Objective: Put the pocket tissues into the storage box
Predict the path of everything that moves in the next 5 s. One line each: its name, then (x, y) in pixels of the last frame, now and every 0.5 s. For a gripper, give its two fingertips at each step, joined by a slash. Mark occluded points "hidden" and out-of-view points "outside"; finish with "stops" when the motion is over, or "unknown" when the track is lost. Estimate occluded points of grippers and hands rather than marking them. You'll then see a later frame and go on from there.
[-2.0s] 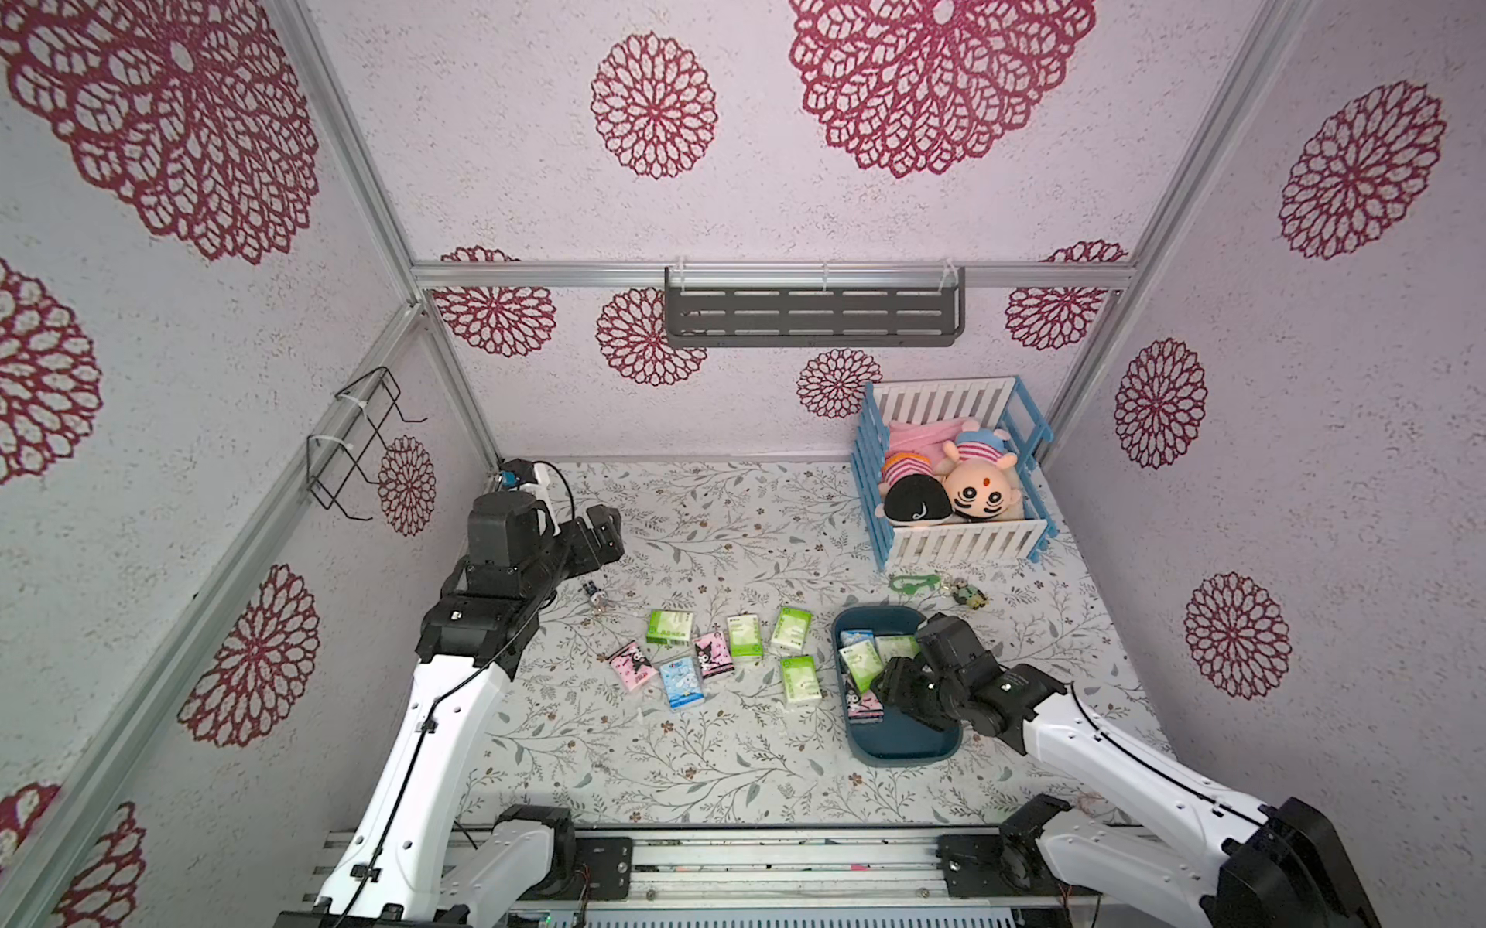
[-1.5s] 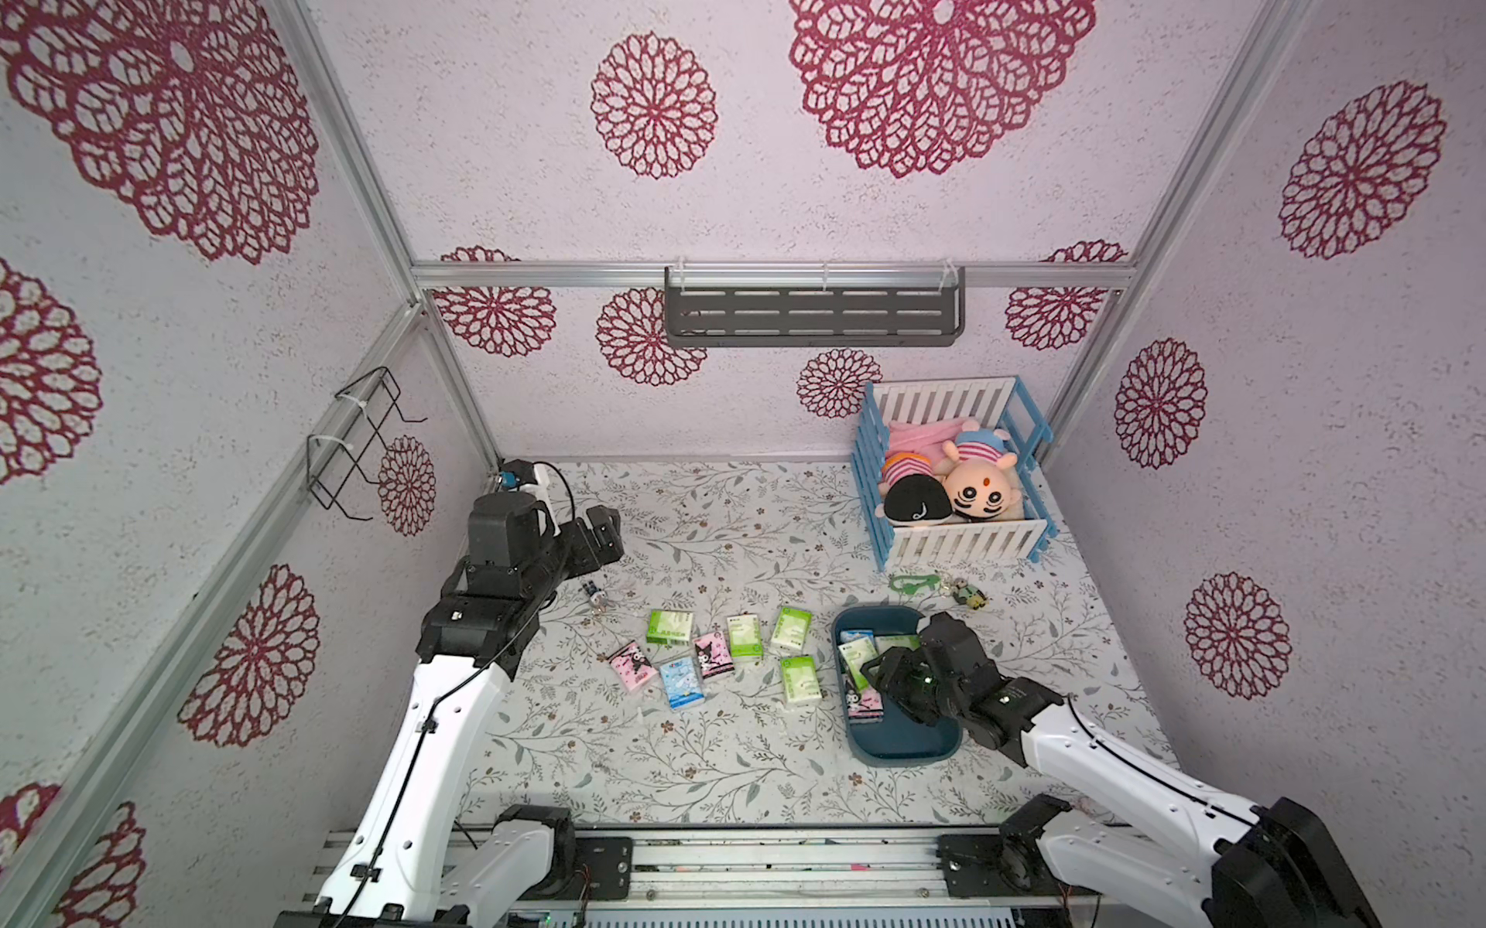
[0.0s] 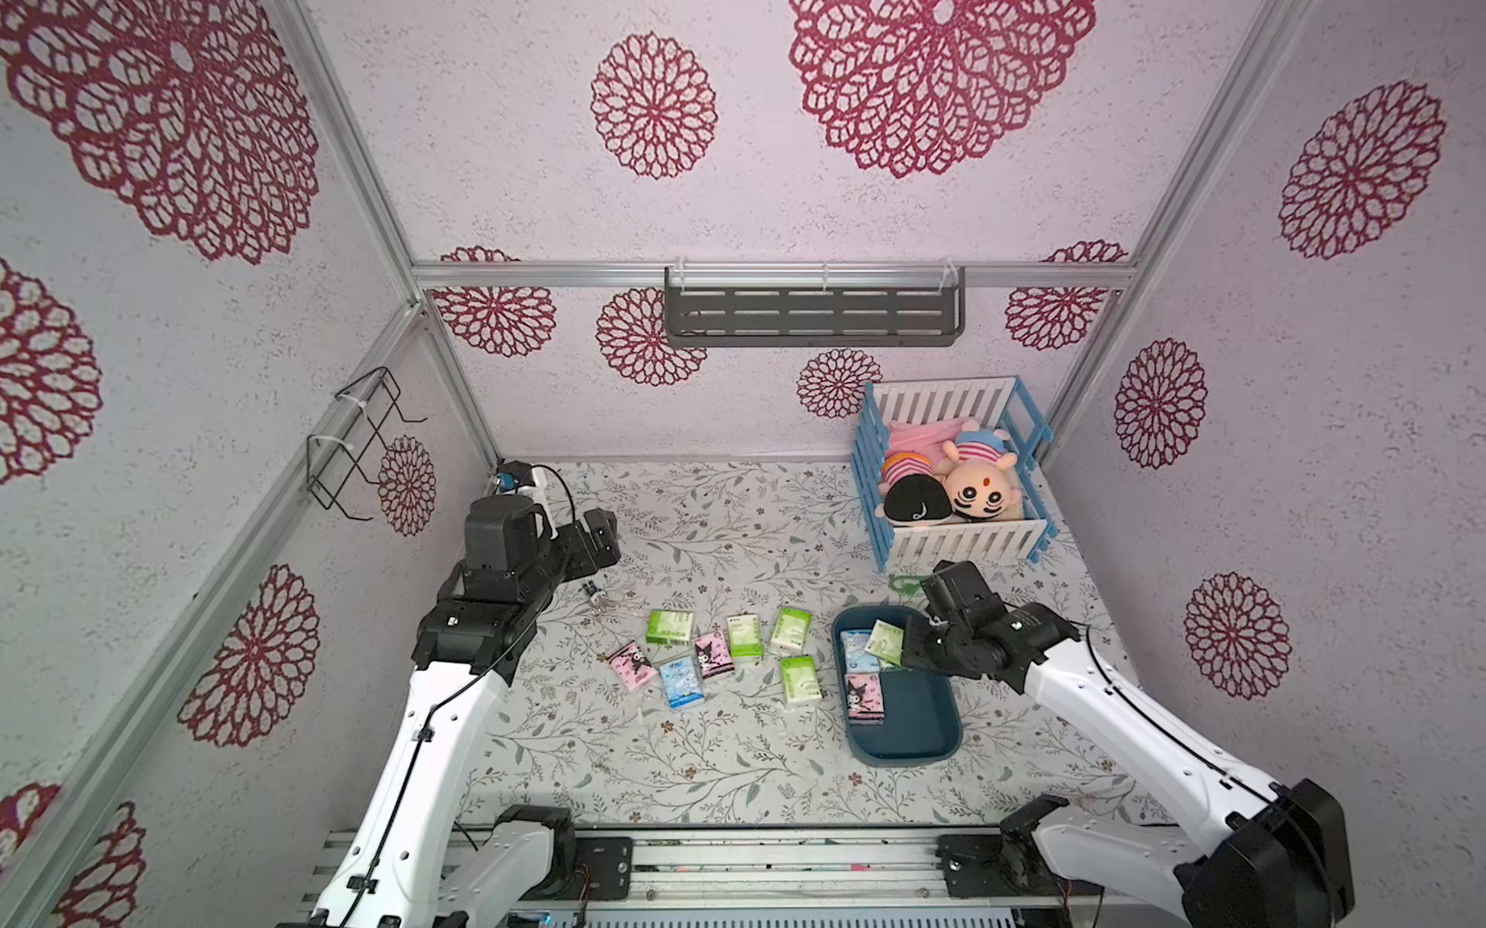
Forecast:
green tissue pack: (887, 643) (892, 661) (898, 678) (903, 687) (901, 687) (899, 677) (894, 668) (896, 668) (896, 668) hidden hidden
robot's left gripper: (552, 535)/(614, 518) (552, 535)/(614, 518) (551, 535)/(613, 518) (552, 536)/(614, 518) (555, 536)/(617, 518) (554, 536)/(616, 518) (556, 537)/(617, 518) (533, 540)/(589, 513) (525, 557)/(578, 527) stops
robot's right gripper: (912, 651)/(913, 651) (932, 679)/(932, 679) (919, 681)/(919, 681) (900, 674)/(932, 672) (908, 716)/(909, 716) (908, 703)/(909, 703) (893, 688)/(916, 688) (823, 613)/(852, 610) (660, 596)/(685, 586) (655, 621)/(680, 609) (665, 621)/(670, 619)

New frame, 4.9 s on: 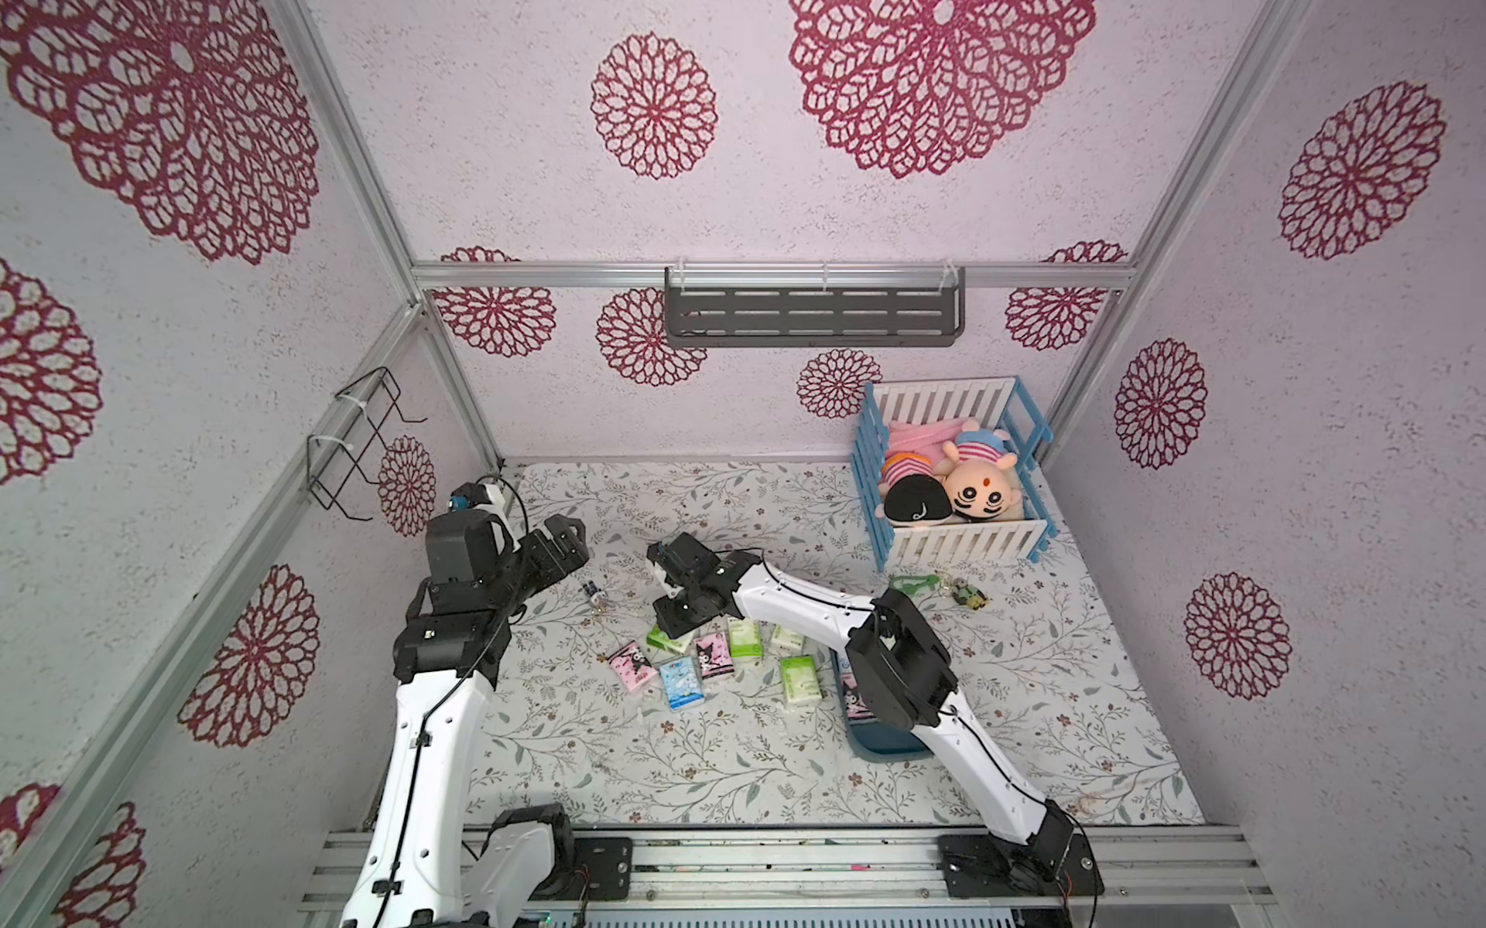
green tissue pack: (669, 636) (718, 630) (768, 624) (812, 621) (832, 629) (851, 637) stops
robot's left gripper: (530, 555)/(582, 525) (523, 541)/(578, 511) (540, 532)/(598, 507) (567, 529)/(625, 508) stops
robot's right gripper: (661, 624)/(674, 617) (666, 617)/(669, 615) (693, 583)/(696, 581) (845, 619)/(849, 618) (903, 689)/(907, 690) (871, 650)/(875, 652) (860, 623)/(863, 624) (847, 621)/(870, 629) (868, 631)/(869, 632) (848, 637)/(849, 637) (847, 635)/(847, 635)

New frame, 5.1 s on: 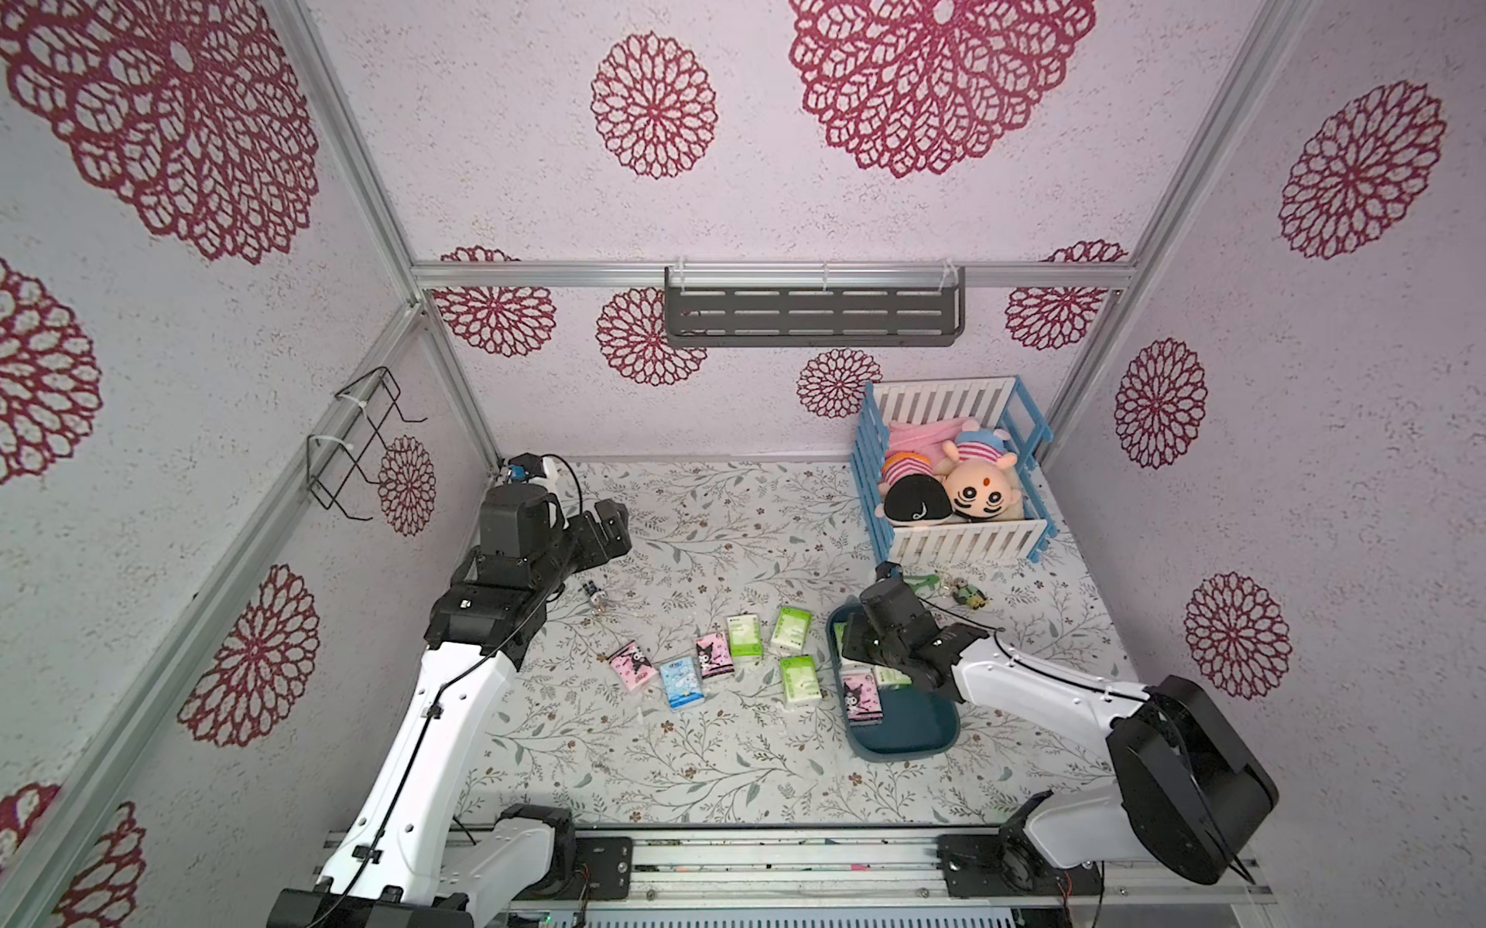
pink tissue pack: (629, 666) (629, 666) (629, 666) (630, 669) (631, 670) (704, 630) (845, 631) (877, 633) stops
robot's left gripper: (565, 530)/(624, 510) (510, 539)/(568, 508) (472, 577)/(529, 538) (489, 581)/(543, 544) (489, 579)/(543, 542) (547, 558)/(605, 534) (572, 543)/(630, 524) (567, 539)/(626, 520) stops
robot's right gripper: (845, 634)/(852, 635) (766, 592)/(794, 590) (624, 641)/(652, 627) (621, 657)/(646, 644) (629, 655)/(632, 653) (689, 625)/(692, 624) (872, 608)/(875, 610) (907, 643)/(909, 646) (905, 629)/(906, 632) (887, 620)/(899, 636) (880, 606)/(903, 621)

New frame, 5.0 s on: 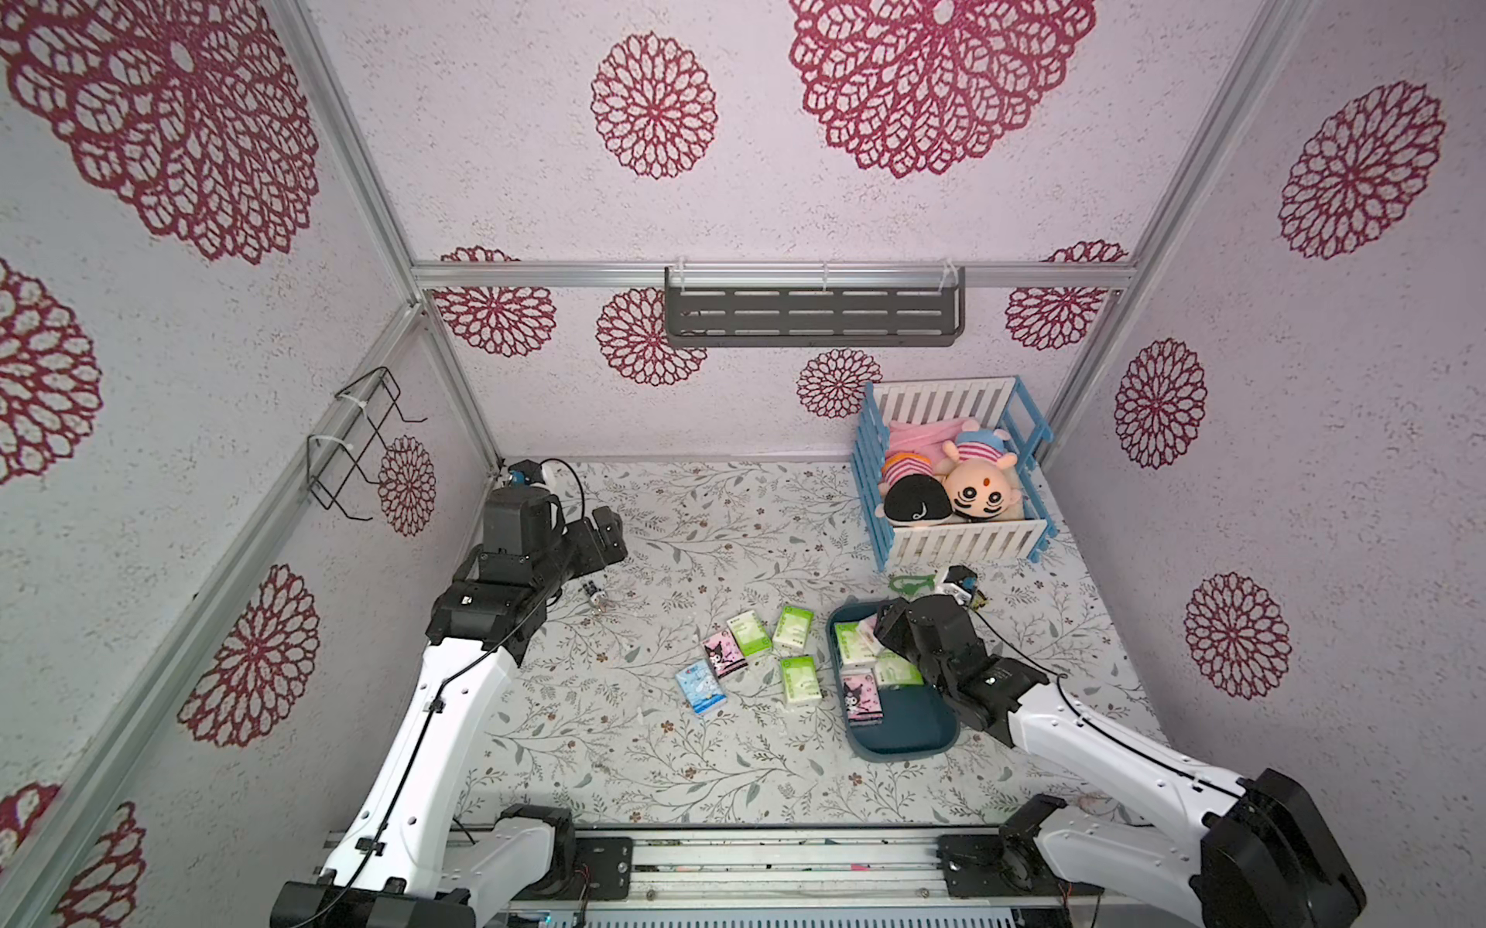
robot's left gripper: (558, 541)/(619, 520) (558, 542)/(619, 521) (559, 544)/(619, 523) (558, 544)/(619, 523) (557, 540)/(618, 520) (557, 541)/(618, 520) (556, 537)/(617, 516) (576, 554)/(632, 528) (588, 554)/(640, 527) (551, 570)/(601, 537) (552, 572)/(602, 539)
robot's right gripper: (880, 606)/(903, 621) (870, 626)/(889, 628) (857, 622)/(883, 622) (864, 634)/(880, 633) (877, 629)/(877, 629) (864, 612)/(880, 613) (893, 659)/(893, 659) (881, 643)/(892, 644) (807, 615)/(835, 611) (732, 616)/(761, 609) (736, 627)/(759, 621)

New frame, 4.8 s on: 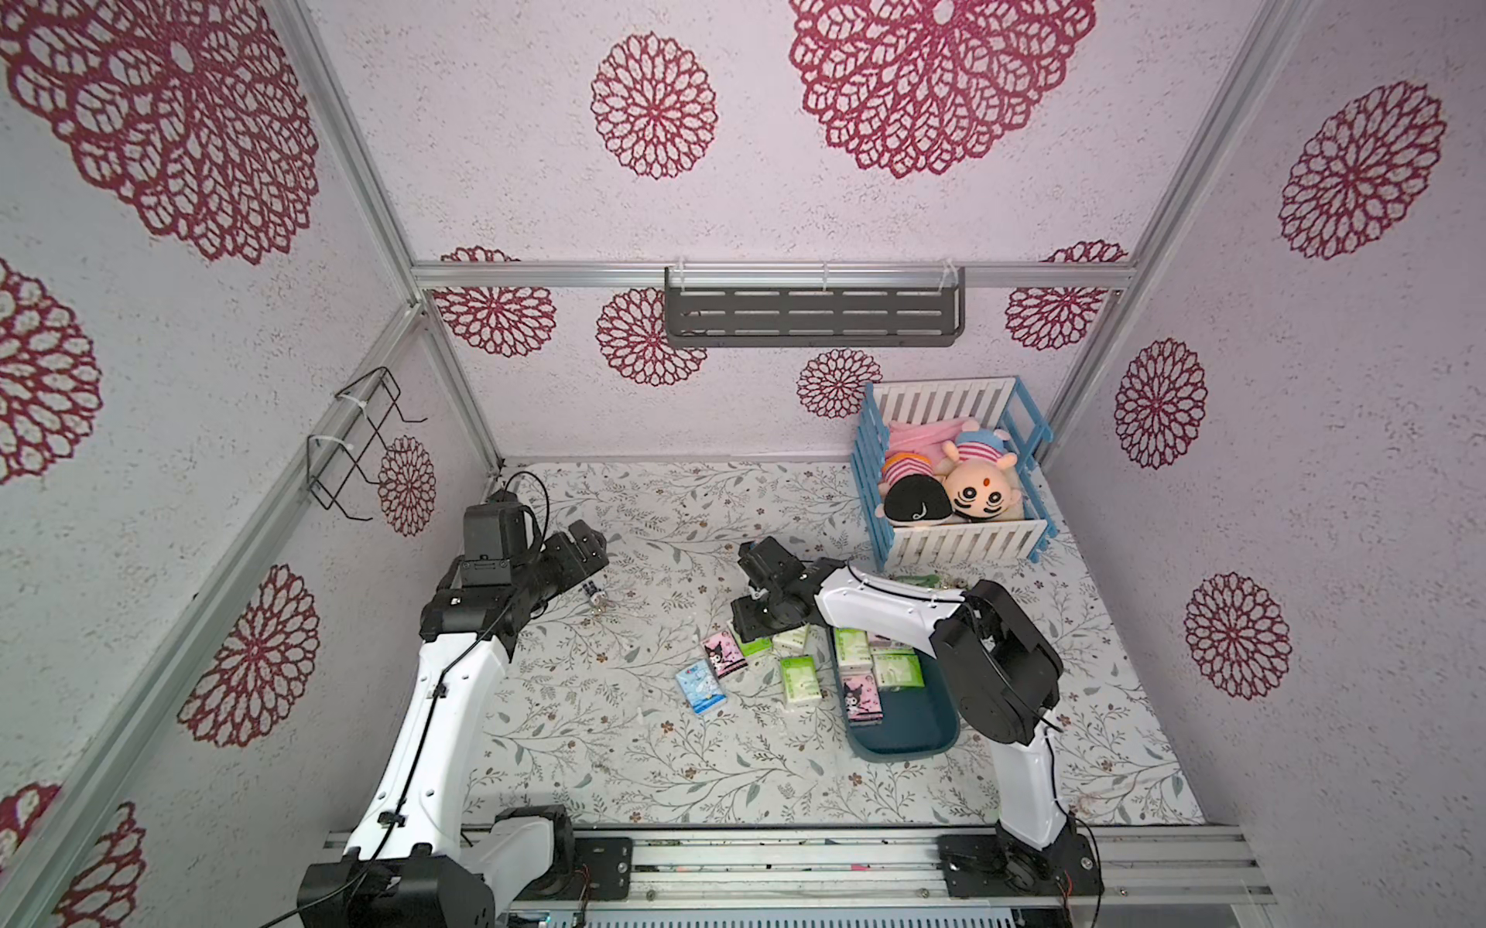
green tissue pack: (750, 633) (751, 625) (783, 599) (899, 615) (900, 643) (900, 666) (896, 666) (894, 668) hidden (899, 670) (900, 672)
robot's left gripper: (552, 572)/(602, 539) (551, 572)/(602, 540) (582, 558)/(637, 533) (655, 534)/(709, 527) (650, 530)/(706, 526) (643, 531)/(702, 528) (643, 530)/(701, 528) (643, 532)/(701, 531) (645, 522)/(704, 520) stops
robot's right gripper: (736, 625)/(764, 618) (742, 623)/(747, 622) (788, 584)/(791, 584) (933, 638)/(935, 639) (917, 659)/(918, 661) (918, 667)/(918, 669) (912, 666)/(914, 675) (905, 642)/(913, 665) (871, 642)/(888, 649) (875, 659)/(875, 659) (883, 657)/(883, 657)

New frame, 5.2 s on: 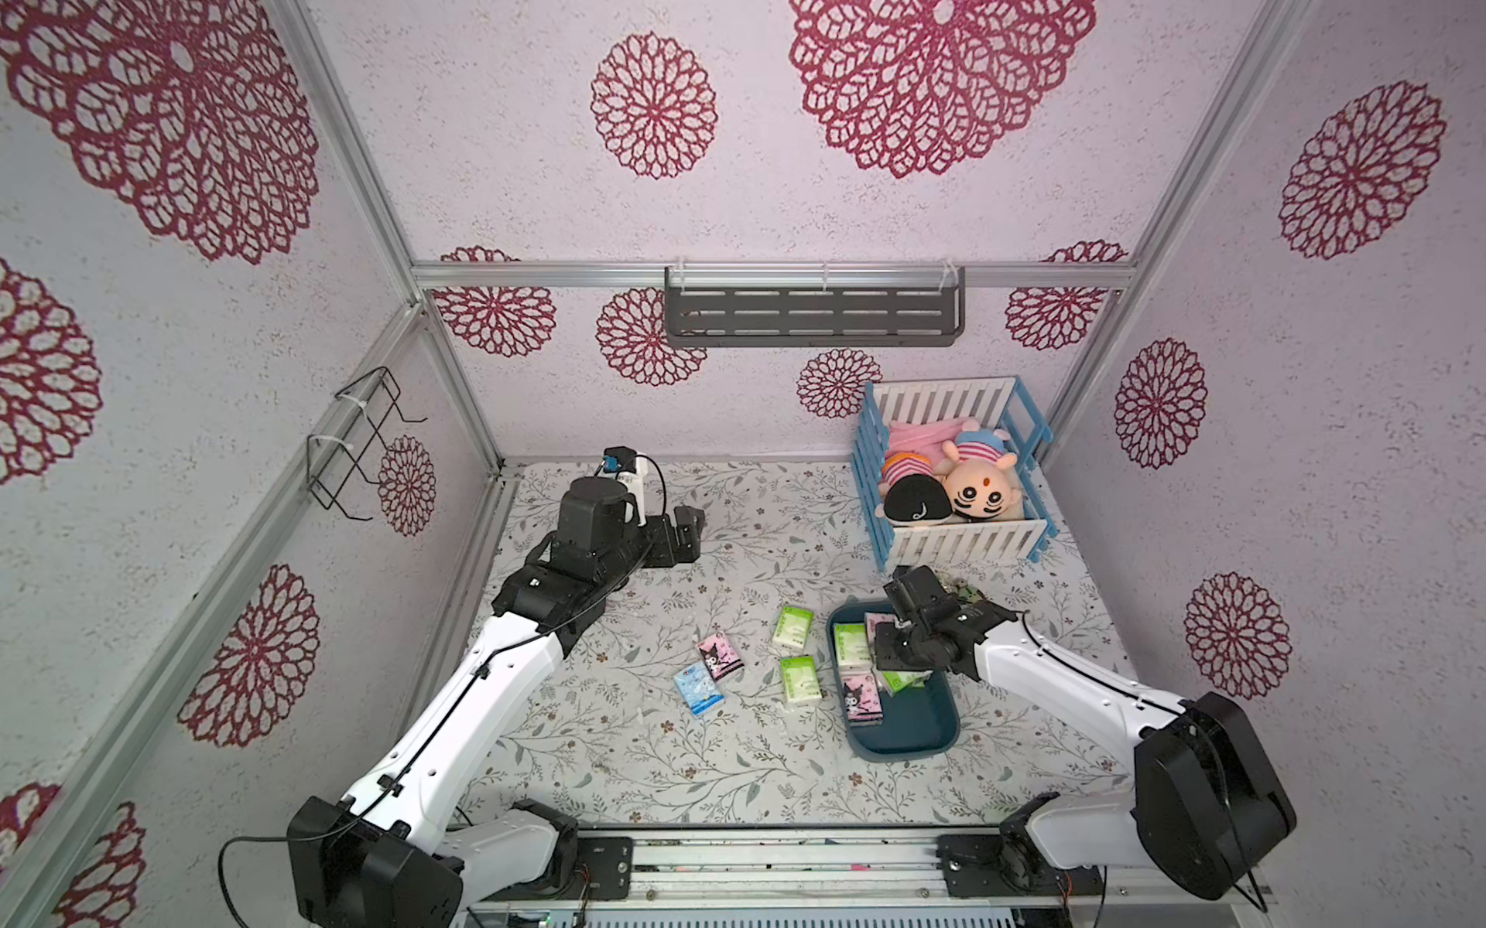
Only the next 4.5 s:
pink and black tissue pack: (720, 657) (720, 657) (720, 657) (720, 657) (720, 657) (720, 657) (720, 657) (720, 657) (714, 647) (780, 623)
robot's left gripper: (643, 519)/(703, 516) (643, 520)/(703, 517) (643, 520)/(703, 517) (643, 520)/(702, 517) (641, 522)/(701, 519) (579, 529)/(637, 509) (526, 565)/(584, 535) (540, 573)/(595, 543) (529, 572)/(587, 542) (615, 540)/(675, 530)
robot's right gripper: (888, 651)/(889, 651) (906, 636)/(907, 636) (900, 704)/(901, 704) (898, 689)/(899, 689) (891, 670)/(908, 671) (832, 621)/(851, 620) (714, 644)/(738, 639) (706, 646)/(729, 640) (706, 636)/(709, 635) (773, 600)/(776, 600)

